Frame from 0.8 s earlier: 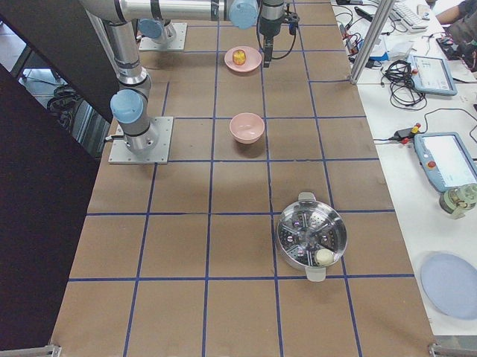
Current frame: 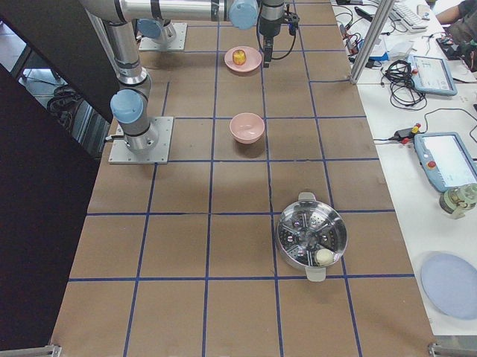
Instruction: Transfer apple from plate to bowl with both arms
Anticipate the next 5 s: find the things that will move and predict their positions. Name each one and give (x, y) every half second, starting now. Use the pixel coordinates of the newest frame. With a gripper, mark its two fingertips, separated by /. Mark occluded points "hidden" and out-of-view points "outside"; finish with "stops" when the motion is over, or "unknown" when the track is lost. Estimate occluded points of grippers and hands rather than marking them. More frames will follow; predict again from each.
red-yellow apple: (239, 57) hidden hidden hidden (239, 57) hidden hidden (250, 36) (249, 39) (247, 61) (246, 84)
pink bowl: (247, 128) (247, 128) (247, 128) (247, 128) (249, 122) (256, 106) (253, 97) (248, 90) stops
left gripper: outside outside (231, 54)/(248, 54) (231, 55)/(248, 55) (232, 54)/(248, 54) (235, 50)/(250, 50) (242, 44)/(251, 42) (249, 38)/(252, 34) (250, 41)/(252, 36) (248, 60)/(252, 60) (246, 79)/(252, 85)
right gripper: (266, 68)/(267, 62) (263, 96)/(265, 90) (261, 124)/(263, 117) (253, 142)/(255, 135) (248, 140)/(250, 134) (254, 122)/(256, 118) (252, 111)/(253, 108) (247, 104)/(248, 100) (247, 106)/(250, 100) (255, 106)/(257, 100) (263, 107)/(264, 100)

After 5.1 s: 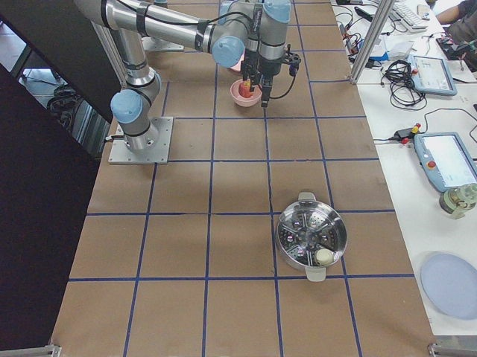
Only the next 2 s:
right gripper: (265, 107)/(265, 100) (265, 107)/(266, 100) (266, 96)/(267, 90) (268, 79)/(268, 73) (267, 70)/(267, 65)

